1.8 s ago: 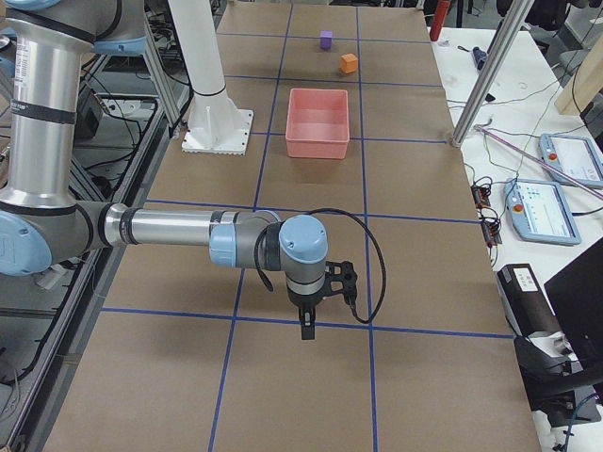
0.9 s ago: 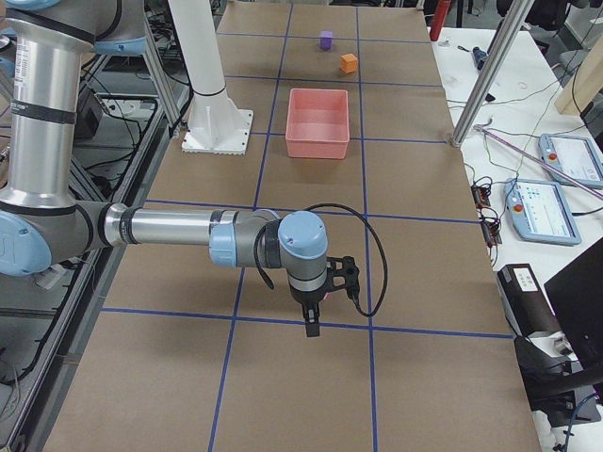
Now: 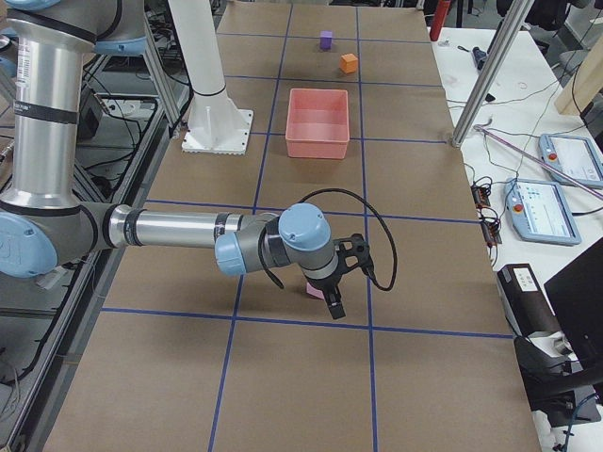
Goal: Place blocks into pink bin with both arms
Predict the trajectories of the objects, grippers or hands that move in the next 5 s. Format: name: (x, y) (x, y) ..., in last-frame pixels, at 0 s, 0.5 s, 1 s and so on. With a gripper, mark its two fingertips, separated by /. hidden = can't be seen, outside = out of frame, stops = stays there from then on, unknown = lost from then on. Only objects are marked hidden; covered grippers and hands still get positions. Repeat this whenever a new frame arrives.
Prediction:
orange block: (349, 63) (349, 63) (349, 63) (349, 63) (349, 63) (349, 63) (349, 63) (353, 61) (356, 60) (342, 76) (330, 97)
robot's left gripper: outside (361, 16)/(349, 21) (361, 40)/(349, 46) (363, 53)/(350, 59) (359, 58)/(346, 64) (357, 60)/(344, 65) (353, 64)/(340, 68) (352, 65)/(343, 69) (357, 62)/(351, 66) (350, 74)/(345, 77) (330, 91)/(325, 98)
robot's right gripper: (329, 278)/(339, 311) (331, 276)/(342, 308) (331, 275)/(342, 307) (331, 275)/(342, 307) (331, 274)/(342, 307) (331, 275)/(342, 307) (331, 274)/(341, 307) (331, 274)/(341, 307) (331, 273)/(341, 306) (339, 259)/(344, 291) (343, 250)/(345, 280)

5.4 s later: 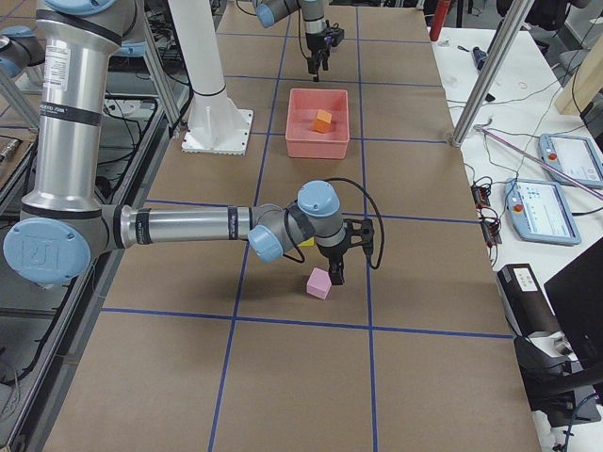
pink block: (319, 283) (319, 283) (319, 283) (319, 283) (320, 283) (324, 276) (340, 229) (346, 183) (339, 138) (334, 118) (332, 127)
robot's left gripper: (326, 73)/(317, 84) (328, 60)/(318, 71) (328, 59)/(318, 70) (328, 60)/(318, 71) (328, 60)/(318, 71) (332, 56)/(323, 67) (346, 36)/(335, 47) (345, 31)/(333, 40) (342, 34)/(330, 41) (343, 28)/(331, 35) (340, 23)/(329, 30)
robot's right gripper: (341, 252)/(341, 281) (338, 259)/(332, 286) (334, 264)/(327, 290) (329, 271)/(322, 296) (326, 274)/(319, 299) (329, 272)/(325, 288) (342, 228)/(341, 244) (355, 171)/(355, 185) (347, 125)/(348, 136) (331, 114)/(331, 124) (326, 107)/(326, 121)

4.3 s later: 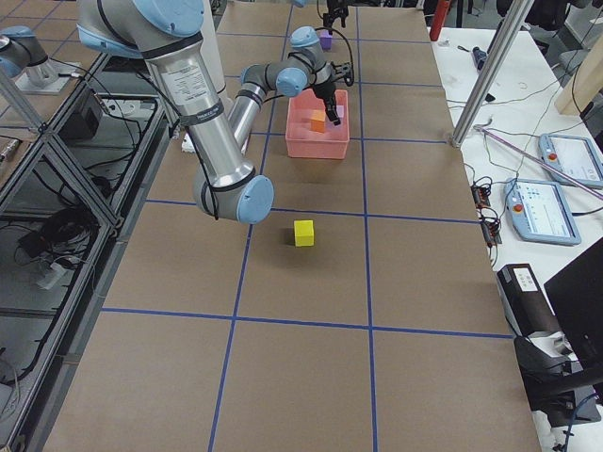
purple block: (326, 40) (326, 40) (326, 40) (326, 40) hidden hidden hidden hidden hidden (341, 45) (335, 72)
pink block: (335, 114) (333, 123) (331, 131) (328, 140) (328, 141) (328, 141) (328, 141) (328, 141) hidden hidden hidden
robot's left gripper: (343, 31)/(331, 38) (343, 27)/(331, 33) (332, 19)/(324, 26) (325, 19)/(323, 26) (330, 25)/(329, 32) (330, 33)/(327, 40) (328, 37)/(325, 45) (328, 39)/(325, 45) (339, 33)/(337, 38) (342, 45)/(341, 50) (335, 73)/(335, 80)
robot's right gripper: (337, 115)/(338, 125) (326, 110)/(327, 123) (328, 105)/(328, 120) (338, 101)/(339, 117) (343, 103)/(344, 120) (345, 110)/(348, 127) (347, 116)/(351, 133) (355, 129)/(362, 146) (355, 158)/(364, 176) (348, 190)/(356, 210) (348, 198)/(355, 219)

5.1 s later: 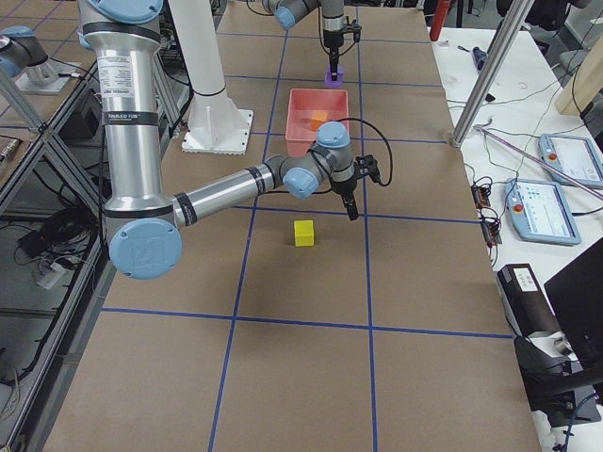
purple block: (334, 78) (331, 96) (328, 114) stops
yellow block: (303, 233) (303, 233) (303, 233) (303, 234) (303, 235) (304, 229) (314, 190) (324, 151) (333, 114) (310, 120) (310, 127)
robot's left gripper: (335, 75)/(334, 82) (337, 61)/(334, 72) (336, 56)/(333, 66) (336, 56)/(333, 66) (336, 57)/(332, 67) (336, 56)/(332, 67) (345, 42)/(339, 54) (352, 20)/(343, 30) (349, 4)/(343, 15) (349, 1)/(343, 12) (348, 0)/(342, 10)
robot's right gripper: (347, 198)/(354, 219) (334, 206)/(339, 228) (321, 214)/(323, 235) (307, 225)/(310, 247) (303, 225)/(305, 246) (303, 227)/(305, 241) (316, 202)/(318, 215) (340, 149)/(341, 161) (333, 108)/(332, 119) (313, 100)/(310, 112) (317, 96)/(315, 112)

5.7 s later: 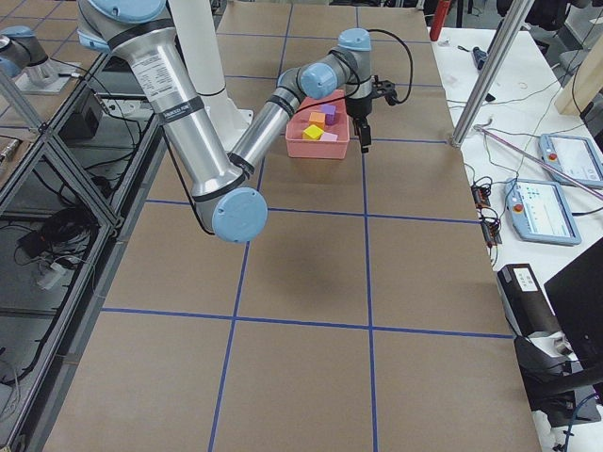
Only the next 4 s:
robot's right gripper: (357, 134)/(364, 151) (375, 188)/(388, 209) (350, 249)/(358, 279) (328, 280)/(331, 312) (312, 296)/(315, 330) (307, 301)/(310, 335) stops

